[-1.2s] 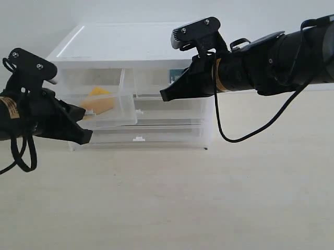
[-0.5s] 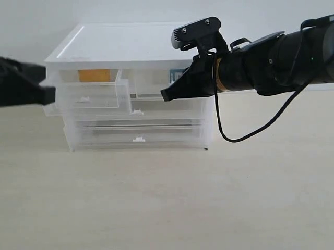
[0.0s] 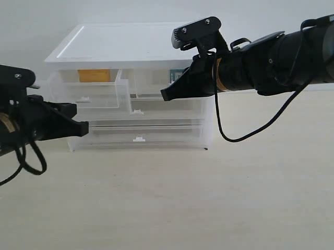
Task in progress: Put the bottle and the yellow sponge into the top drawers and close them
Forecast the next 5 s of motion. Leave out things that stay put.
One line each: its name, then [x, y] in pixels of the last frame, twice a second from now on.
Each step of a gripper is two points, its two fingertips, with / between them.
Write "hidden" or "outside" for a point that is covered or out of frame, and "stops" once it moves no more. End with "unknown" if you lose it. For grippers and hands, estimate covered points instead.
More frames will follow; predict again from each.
small clear plastic drawer: [88, 93] [92, 90] [95, 87] [98, 84] stops
robot's left gripper: [73, 111]/[74, 112] [90, 92]/[91, 92] [75, 81]/[77, 82] [22, 71]/[25, 71] outside outside outside outside outside outside outside
robot's right gripper: [179, 84]/[179, 84] [180, 83]/[180, 83] [171, 88]/[171, 88] [176, 88]/[176, 88] [261, 24]/[261, 24] outside outside stops

